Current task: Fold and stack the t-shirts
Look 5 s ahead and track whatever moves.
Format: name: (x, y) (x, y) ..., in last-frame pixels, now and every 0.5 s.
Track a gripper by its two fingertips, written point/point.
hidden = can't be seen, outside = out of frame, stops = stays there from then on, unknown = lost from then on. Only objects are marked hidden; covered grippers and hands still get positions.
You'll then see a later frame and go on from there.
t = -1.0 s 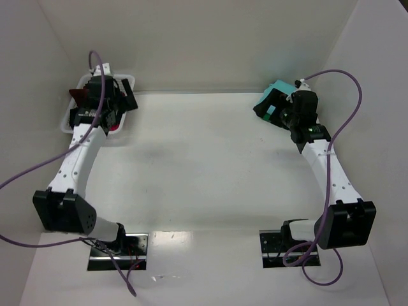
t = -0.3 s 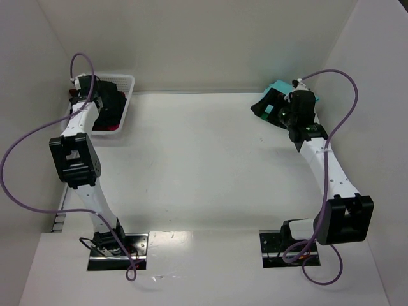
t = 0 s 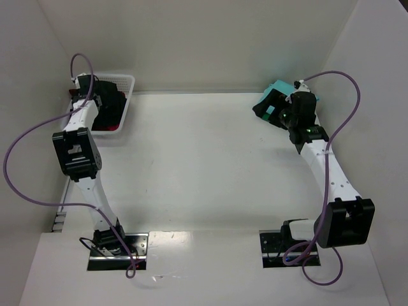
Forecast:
black t-shirt: (107, 105) (107, 105) (106, 104) (186, 88) (201, 132) (212, 171) (212, 171) (212, 171) (211, 171) (212, 169) (190, 111)
robot's left gripper: (92, 113)/(108, 104) (104, 109)/(105, 109) (104, 90)/(104, 90) (194, 70)/(194, 70) (200, 139)/(200, 139) (186, 142)/(203, 143) (172, 156)/(191, 158) (162, 163)/(181, 163) (162, 166)/(176, 166) (168, 163)/(168, 163) (158, 98)/(158, 98)
robot's right gripper: (254, 108)/(271, 116) (255, 108)/(272, 117) (253, 96)/(269, 104) (253, 86)/(271, 92) (263, 110)/(282, 115) (253, 133)/(270, 140) (218, 165)/(234, 168) (216, 170)/(232, 174) (219, 167)/(223, 168) (221, 159)/(221, 159) (229, 89)/(229, 89)

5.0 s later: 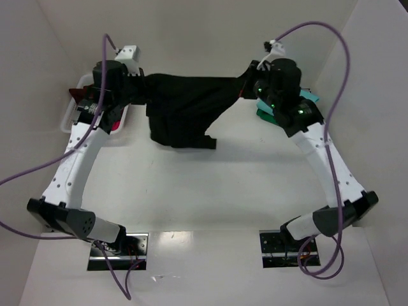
black t-shirt: (188, 107) (182, 116) (184, 141) (192, 157) (204, 166) (218, 163) (218, 163) (218, 163) (218, 162) (217, 160) (214, 154)
robot's left gripper: (154, 89)/(154, 89) (132, 84)/(132, 84) (131, 115)/(131, 115) (161, 123)/(161, 123) (206, 116)/(206, 116) (207, 117)/(222, 124) (166, 140)/(184, 138) (169, 148)/(183, 145) (181, 147)/(181, 147) (177, 135)/(177, 135) (166, 130)/(166, 130)
robot's right gripper: (233, 81)/(233, 81) (254, 69)/(254, 69) (260, 95)/(260, 95) (244, 132)/(244, 132) (265, 153)/(265, 153) (251, 147)/(267, 154) (237, 122)/(255, 128) (231, 124)/(248, 128) (237, 126)/(251, 129) (239, 123)/(241, 123) (245, 122)/(245, 122)

